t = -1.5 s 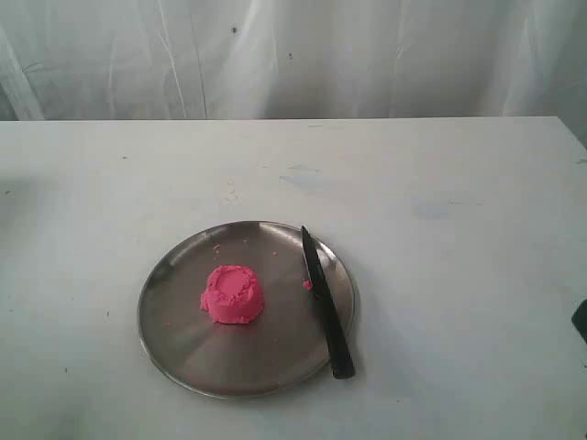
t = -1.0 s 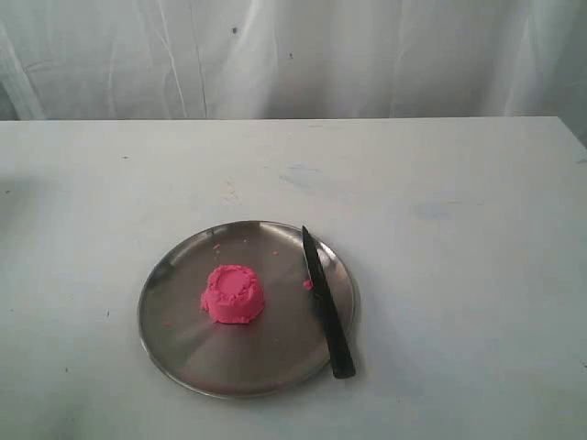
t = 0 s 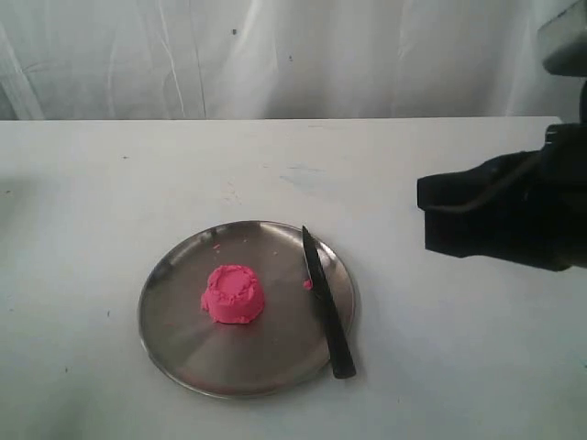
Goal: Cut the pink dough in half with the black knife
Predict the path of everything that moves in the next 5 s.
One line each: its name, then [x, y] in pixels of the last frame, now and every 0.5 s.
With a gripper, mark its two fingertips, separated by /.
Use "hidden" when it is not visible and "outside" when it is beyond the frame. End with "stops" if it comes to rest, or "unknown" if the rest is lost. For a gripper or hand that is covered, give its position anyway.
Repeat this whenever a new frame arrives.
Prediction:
black knife: [327, 306] [327, 306] [327, 306] [327, 306] [322, 307] [319, 307] [318, 273] [309, 246] [274, 296] [277, 302] [277, 303]
robot's right gripper: [421, 197]/[421, 197] [387, 224]/[387, 224] [340, 290]/[366, 288] [312, 306]/[335, 301] [304, 325]/[327, 318] [311, 323]/[325, 321] [313, 285]/[322, 284] [312, 266]/[322, 258] [279, 315]/[288, 303] [285, 321]/[293, 309] [285, 322]/[294, 311]

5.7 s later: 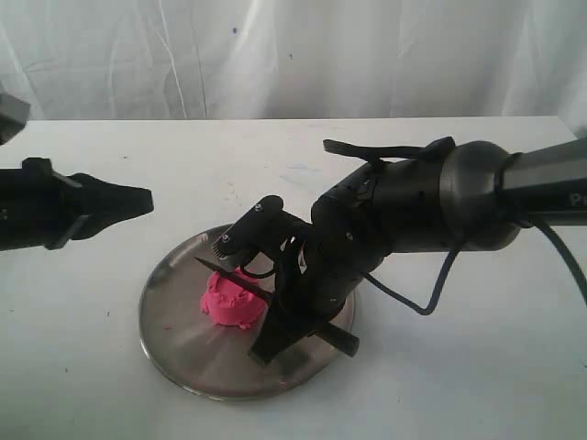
black knife: [278, 304] [278, 304] [279, 305] [282, 306] [283, 310] [284, 317] [284, 318] [285, 319] [297, 313] [288, 321] [282, 324]
robot's left gripper: [152, 205]/[154, 204] [208, 246]/[210, 245] [214, 257]/[216, 256] [214, 237]/[217, 236] [220, 261]/[222, 261] [224, 278]/[226, 278] [221, 275]/[223, 274] [205, 227]/[207, 227] [208, 223]/[210, 223] [210, 223]/[212, 223] [210, 181]/[212, 181]
robot's right gripper: [286, 323]/[295, 312] [286, 324]/[295, 312] [287, 324]/[295, 313] [289, 326]/[297, 315] [290, 334]/[299, 322] [292, 342]/[301, 331] [293, 345]/[301, 334] [296, 342]/[305, 331] [307, 331]/[316, 320] [291, 352]/[300, 341] [287, 334]/[296, 324]

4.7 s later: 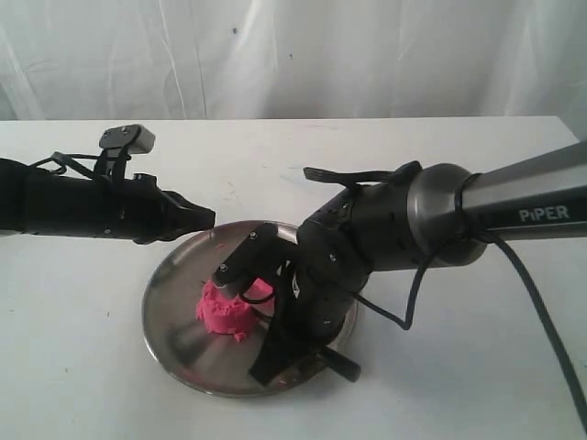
robot's left gripper: [214, 222]/[216, 222] [187, 165]/[189, 165] [171, 169]/[174, 169] [160, 190]/[163, 190] [127, 198]/[129, 198] [91, 218]/[94, 219] [91, 222]/[93, 222] [91, 222]/[93, 222] [91, 223]/[93, 223] [90, 221]/[92, 222] [83, 215]/[86, 216]
robot's right gripper: [290, 352]/[299, 341] [284, 336]/[294, 326] [278, 344]/[296, 327] [269, 325]/[299, 297] [270, 284]/[303, 260] [317, 261]/[317, 261] [367, 323]/[368, 323] [370, 325]/[370, 325] [370, 325]/[370, 325] [370, 322]/[370, 322] [445, 305]/[445, 305]

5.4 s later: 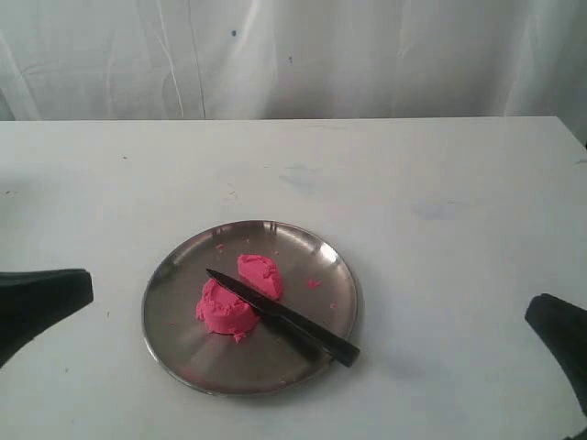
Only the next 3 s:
robot's left gripper: [93, 284]/[95, 284] [95, 311]/[97, 311] [6, 381]/[10, 384] outside outside stops
robot's right gripper: [528, 311]/[528, 311] [569, 352]/[569, 352] [570, 357]/[570, 357] stops

